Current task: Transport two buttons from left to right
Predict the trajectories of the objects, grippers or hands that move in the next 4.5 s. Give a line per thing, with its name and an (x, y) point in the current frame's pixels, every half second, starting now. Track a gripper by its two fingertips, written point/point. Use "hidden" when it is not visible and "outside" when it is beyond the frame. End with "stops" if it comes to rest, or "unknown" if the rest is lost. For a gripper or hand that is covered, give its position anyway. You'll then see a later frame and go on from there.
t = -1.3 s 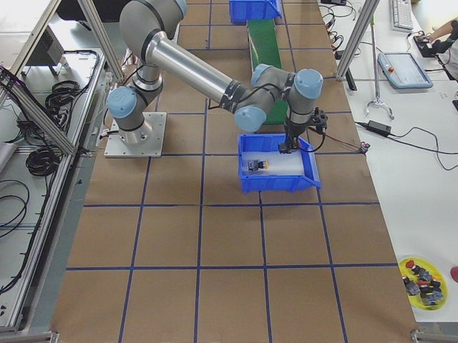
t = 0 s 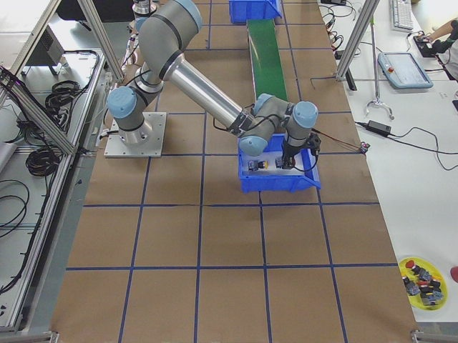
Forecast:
robot's right gripper: (285, 160)/(286, 169) (287, 152)/(289, 170) (291, 129)/(294, 148) (275, 80)/(278, 99) (260, 51)/(260, 66) (246, 53)/(245, 67) (244, 49)/(243, 63) (247, 46)/(246, 60) (248, 46)/(248, 60) (250, 48)/(249, 62)

